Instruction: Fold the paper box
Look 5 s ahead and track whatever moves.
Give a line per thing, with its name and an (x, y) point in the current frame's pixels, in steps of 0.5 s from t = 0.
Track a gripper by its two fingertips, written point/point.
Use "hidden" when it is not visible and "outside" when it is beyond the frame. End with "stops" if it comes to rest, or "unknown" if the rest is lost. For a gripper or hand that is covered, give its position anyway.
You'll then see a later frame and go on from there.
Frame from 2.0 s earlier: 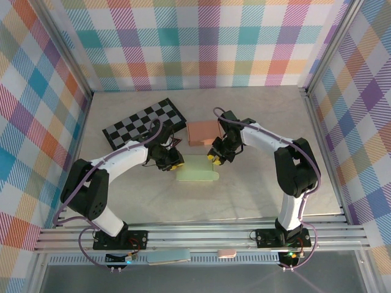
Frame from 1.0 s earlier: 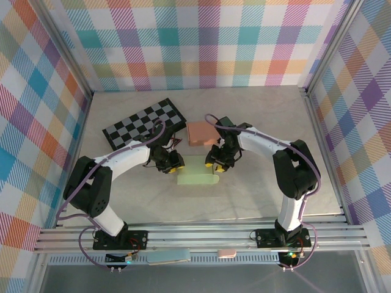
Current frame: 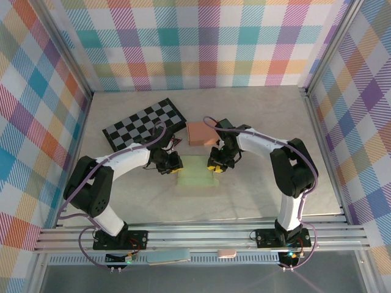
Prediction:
light green paper box: (196, 171) (198, 170) (200, 169) (202, 168) (200, 165) (200, 162) (199, 158) (210, 161) (213, 163) (215, 162) (217, 161)
robot's left gripper: (178, 170)/(181, 168) (179, 169)/(181, 169) (181, 169)/(182, 169) (183, 168)/(183, 168) (181, 168)/(181, 168) (178, 165)/(180, 163) (179, 142)/(185, 143) (190, 160)/(196, 171) (195, 162)/(201, 178) (200, 160)/(205, 174) (202, 162)/(206, 170)
robot's right gripper: (210, 169)/(214, 171) (211, 169)/(213, 170) (211, 166)/(218, 168) (212, 164)/(222, 169) (206, 161)/(213, 166) (200, 155)/(205, 161) (204, 152)/(208, 160) (214, 157)/(218, 166) (216, 160)/(220, 169) (217, 159)/(220, 168) (219, 156)/(223, 168)

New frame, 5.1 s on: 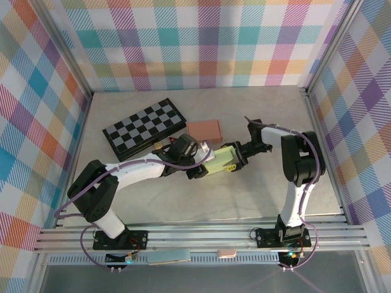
light green paper box: (218, 161) (212, 164) (205, 168) (204, 168) stops
robot's left gripper: (203, 162)/(206, 170) (199, 165)/(203, 172) (191, 168)/(195, 176) (190, 168)/(194, 176) (191, 169)/(194, 176) (191, 168)/(194, 176) (191, 168)/(194, 175) (191, 167)/(195, 175) (191, 167)/(195, 174) (190, 166)/(194, 173) (187, 157)/(194, 167)
robot's right gripper: (219, 155)/(225, 168) (229, 143)/(238, 157) (227, 147)/(234, 146) (221, 155)/(227, 151) (220, 152)/(223, 151) (220, 154)/(222, 153) (221, 152)/(222, 151) (221, 151)/(222, 151) (221, 152)/(221, 152) (220, 153)/(220, 153) (221, 155)/(221, 155)

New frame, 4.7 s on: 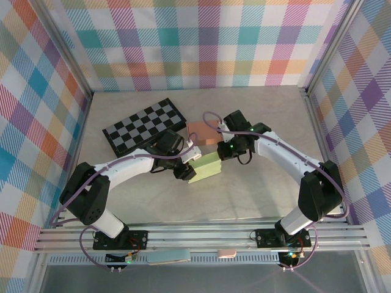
robot's left gripper: (189, 165)/(194, 173) (185, 154)/(194, 164) (181, 151)/(191, 160) (177, 152)/(184, 155) (178, 156)/(184, 159) (178, 156)/(182, 158) (182, 155)/(182, 155) (183, 158)/(183, 158) (185, 158)/(185, 158) (186, 157)/(186, 157) (186, 163)/(186, 163)

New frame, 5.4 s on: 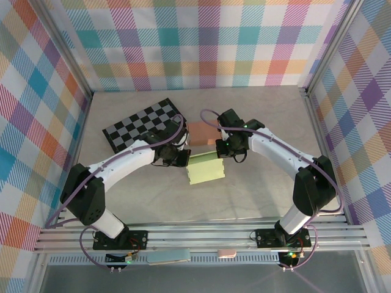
robot's left gripper: (186, 163)/(186, 163) (187, 161)/(187, 161) (189, 162)/(189, 162) (190, 163)/(190, 163) (188, 163)/(192, 164) (182, 160)/(191, 156) (184, 168)/(191, 163) stops
robot's right gripper: (221, 154)/(221, 154) (218, 149)/(227, 151) (218, 154)/(228, 169) (215, 155)/(220, 169) (216, 159)/(220, 168) (216, 160)/(219, 168) (216, 160)/(219, 168) (216, 160)/(220, 169) (221, 149)/(226, 161) (224, 162)/(228, 171) (221, 147)/(227, 163)

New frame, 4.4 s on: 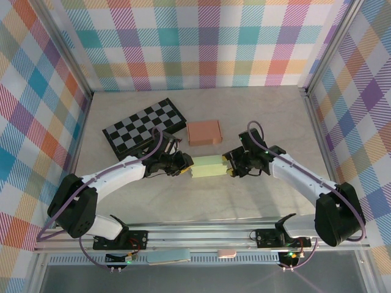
light green paper box: (209, 166) (209, 166) (209, 166) (209, 165) (208, 164) (240, 146) (251, 139) (248, 139) stops
robot's left gripper: (188, 168)/(192, 165) (188, 168)/(192, 165) (189, 168)/(193, 165) (189, 168)/(193, 165) (189, 165)/(195, 162) (179, 147)/(186, 144) (176, 150)/(183, 147) (175, 151)/(181, 148) (176, 147)/(181, 146) (174, 147)/(180, 145) (159, 150)/(177, 146)
robot's right gripper: (224, 160)/(227, 169) (224, 156)/(229, 168) (213, 150)/(220, 169) (210, 155)/(214, 168) (210, 156)/(213, 165) (247, 136)/(248, 144) (250, 132)/(250, 138) (248, 132)/(248, 139) (249, 133)/(250, 148) (261, 132)/(267, 153) (287, 136)/(308, 149)

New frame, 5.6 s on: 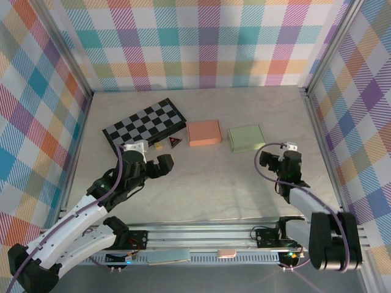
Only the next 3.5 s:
folded black and grey chessboard: (145, 128) (145, 128) (145, 128) (145, 128) (145, 127) (151, 120) (150, 123) (149, 123)
robot's left gripper: (150, 162)/(170, 158) (148, 164)/(168, 160) (148, 165)/(167, 161) (117, 147)/(140, 141) (119, 152)/(140, 148) (124, 139)/(144, 137) (127, 144)/(146, 144) (125, 143)/(145, 142)
robot's right gripper: (266, 153)/(286, 157) (260, 143)/(280, 144) (260, 139)/(280, 140) stops

